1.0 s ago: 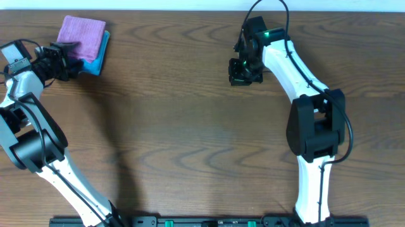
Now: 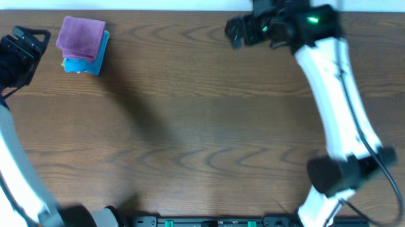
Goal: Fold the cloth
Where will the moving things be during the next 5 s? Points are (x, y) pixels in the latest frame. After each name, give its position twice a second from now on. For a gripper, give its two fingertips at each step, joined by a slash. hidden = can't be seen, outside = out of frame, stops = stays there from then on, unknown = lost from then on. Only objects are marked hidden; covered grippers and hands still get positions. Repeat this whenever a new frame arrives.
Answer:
robot's left gripper: (38, 55)/(49, 33) (80, 27)/(117, 25) (57, 97)/(108, 105) (62, 107)/(110, 114) (66, 151)/(107, 144) (63, 150)/(102, 140) (86, 148)/(120, 142) (96, 148)/(128, 143) (104, 150)/(135, 146) stops
robot's right gripper: (226, 26)/(259, 16) outside (290, 98)/(345, 72) (281, 119)/(326, 94) (277, 175)/(309, 152) (277, 176)/(309, 153) (277, 176)/(309, 153) (277, 176)/(309, 153) (277, 176)/(309, 153) (277, 176)/(309, 153) (279, 164)/(314, 143)

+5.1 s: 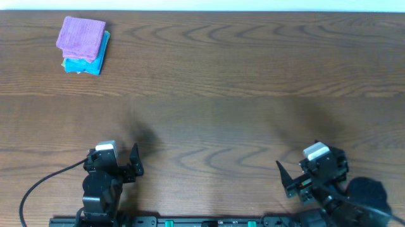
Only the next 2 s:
robot's right gripper: (277, 160)/(313, 141) (268, 159)/(300, 144) (265, 161)/(295, 147) stops

